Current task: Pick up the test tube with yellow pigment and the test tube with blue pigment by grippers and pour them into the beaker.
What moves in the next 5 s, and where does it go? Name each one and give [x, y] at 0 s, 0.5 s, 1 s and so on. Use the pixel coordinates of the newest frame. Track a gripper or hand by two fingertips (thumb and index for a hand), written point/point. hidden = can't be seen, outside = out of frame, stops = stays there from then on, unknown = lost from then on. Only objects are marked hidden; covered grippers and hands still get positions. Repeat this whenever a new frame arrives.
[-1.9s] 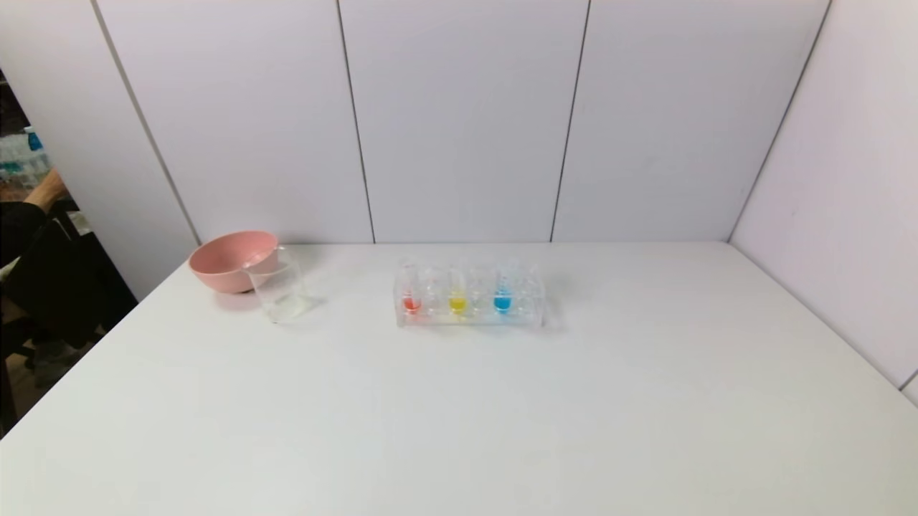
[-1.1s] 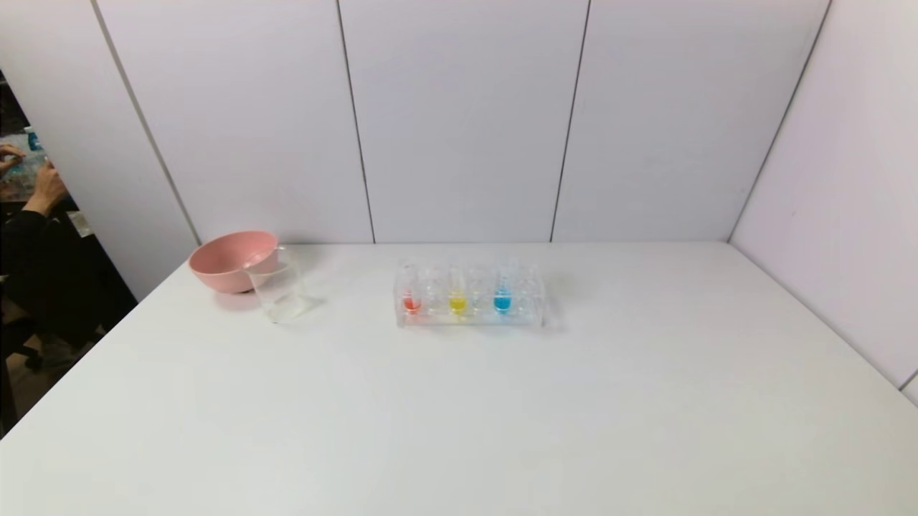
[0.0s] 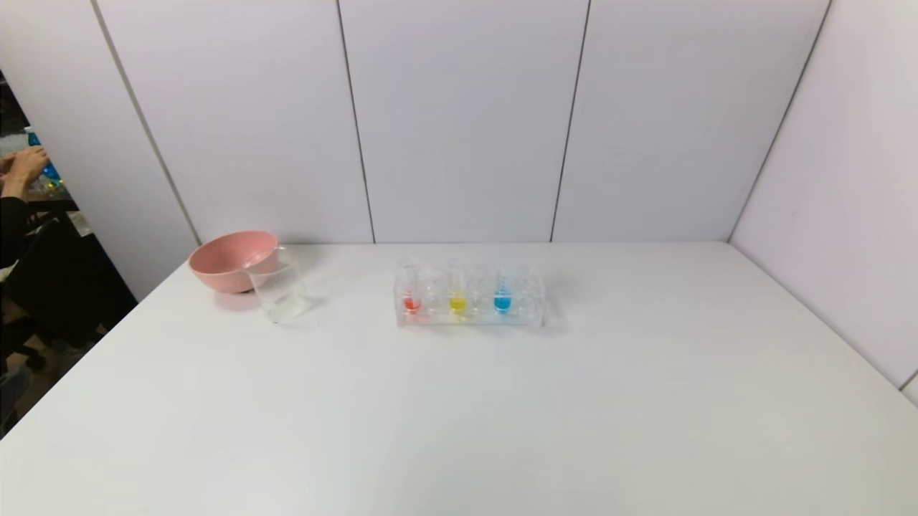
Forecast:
robot's left gripper: outside/[11, 358] [62, 234]/[156, 229] [198, 225]/[279, 219] [292, 252]/[370, 251] [356, 274]/[432, 273] [396, 281]/[470, 281] [417, 283]/[486, 284] [416, 270]/[479, 269] stops

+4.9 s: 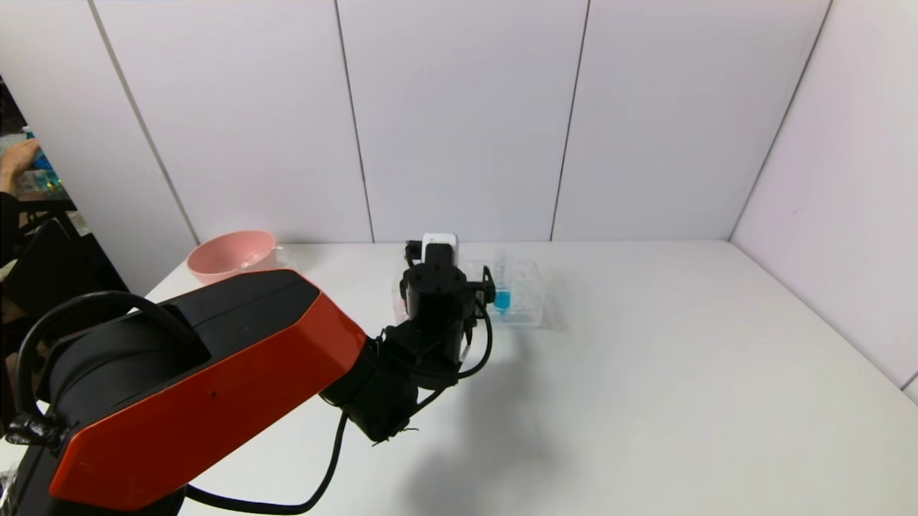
human hand on the right: [23, 145]/[37, 140] [23, 145]/[36, 140] [23, 145]/[36, 140] [23, 145]/[36, 140] [29, 153]/[40, 148] [30, 152]/[38, 146] [30, 157]/[39, 152] [31, 160]/[41, 155] [30, 160]/[40, 157] [18, 151]/[30, 161] [18, 154]/[29, 163]
robot's left gripper: [417, 264]/[478, 263] [421, 263]/[482, 262] [427, 260]/[487, 259] [430, 260]/[486, 259] [432, 264]/[485, 264] [443, 266]/[476, 266] [453, 267]/[469, 267] [454, 266]/[470, 267] [453, 254]/[470, 254] [456, 237]/[474, 237] [456, 217]/[475, 217]

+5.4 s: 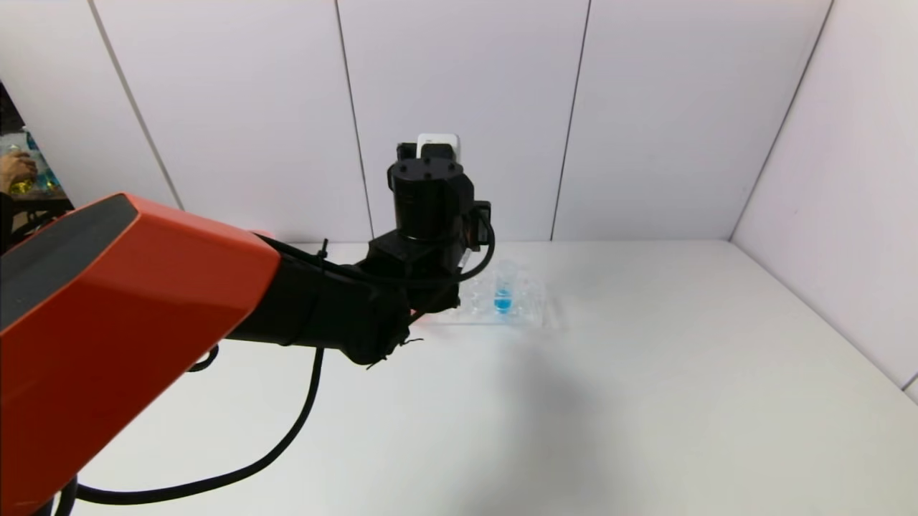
test tube with yellow pigment: hidden hidden [315, 170] [226, 180] [156, 190] [145, 193] [153, 196] [157, 201] [162, 201] [171, 203] [178, 200]
robot's left gripper: [443, 189]/[463, 189] [371, 150]/[391, 149] [298, 144]/[319, 142] [213, 162]/[233, 160] [153, 169]/[173, 167] [151, 171]/[171, 169] [154, 176]/[174, 174] [161, 179]/[180, 177] [167, 178]/[185, 177] [184, 179]/[201, 182] [187, 181]/[202, 188]

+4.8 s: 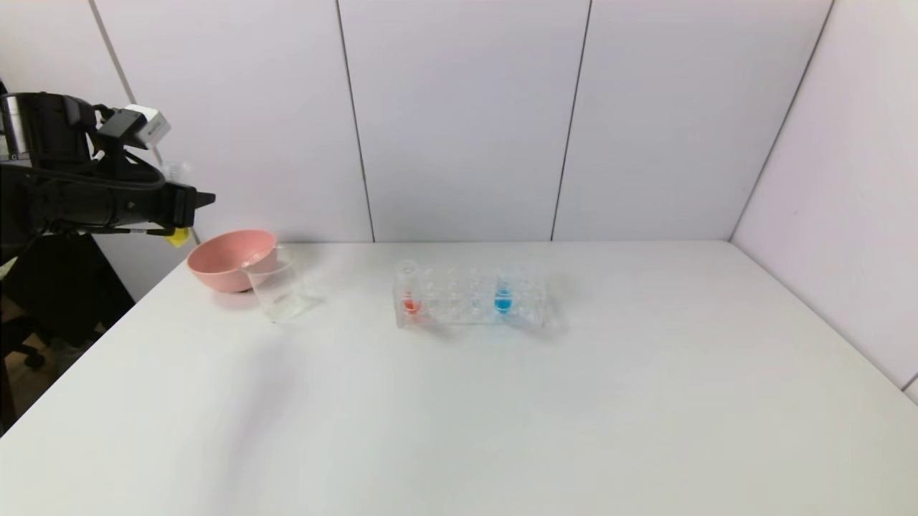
test tube with yellow pigment: [178, 204] [178, 197] [175, 205] [177, 215] [179, 224] [182, 223] [189, 221] [200, 226] [200, 233] [200, 241] [199, 248]
robot's left gripper: [187, 187]/[204, 191] [199, 179]/[212, 189] [199, 200]/[207, 214] [204, 214]/[207, 229] [210, 221]/[213, 236] [210, 220]/[214, 235] [216, 217]/[220, 231] [225, 217]/[228, 232] [231, 221]/[232, 237] [235, 223]/[235, 239] [229, 242]/[229, 257]

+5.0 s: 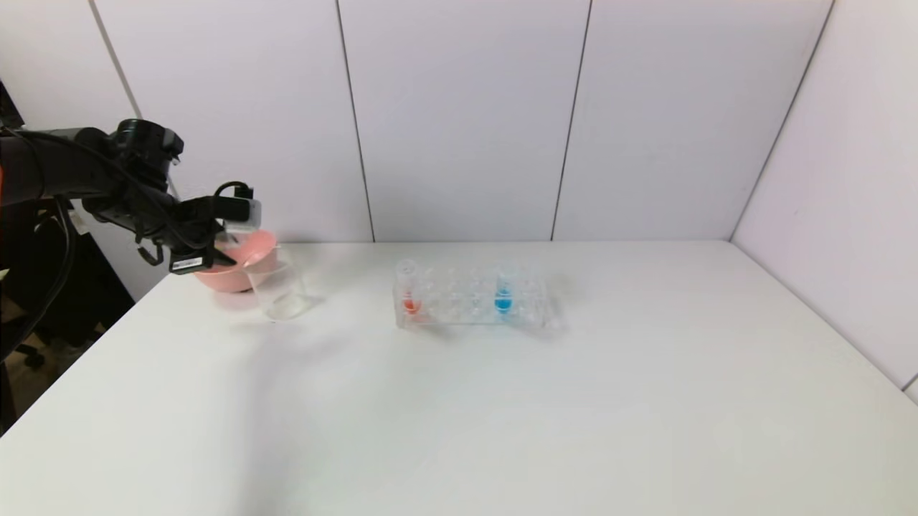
test tube with yellow pigment: [199, 248] [191, 254] [189, 254] [198, 255] [205, 255] [206, 255] [209, 255] [214, 257] stops

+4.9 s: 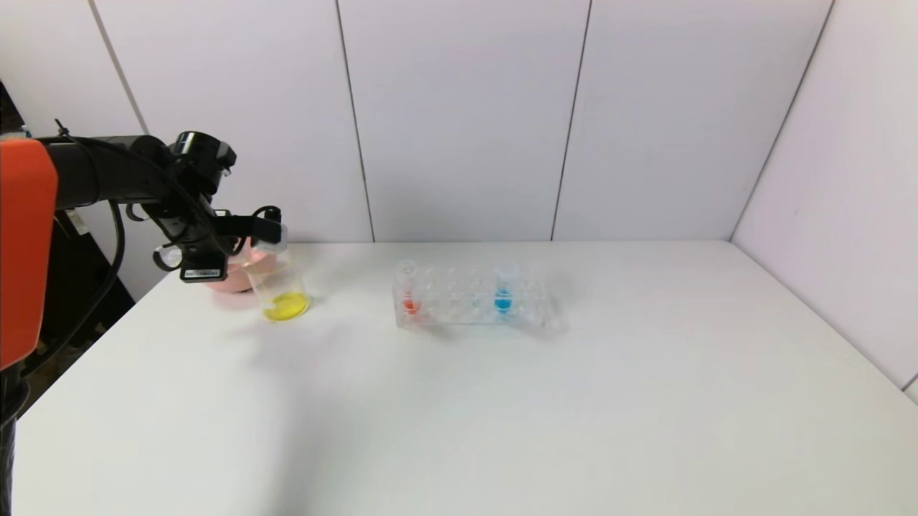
test tube with yellow pigment: [219, 258] [221, 258] [221, 257] [173, 217] [164, 186] [173, 180] [189, 197] [207, 214] [234, 249] [241, 259] [241, 259]
robot's left gripper: [223, 250]/[222, 265] [223, 248]/[222, 263] [223, 247]/[223, 262] [187, 214]/[195, 227] [179, 153]/[193, 156] [186, 161]/[200, 160] [199, 174]/[213, 173] [216, 196]/[229, 195] [206, 196]/[241, 195] [192, 184]/[239, 183] [173, 165]/[226, 162]

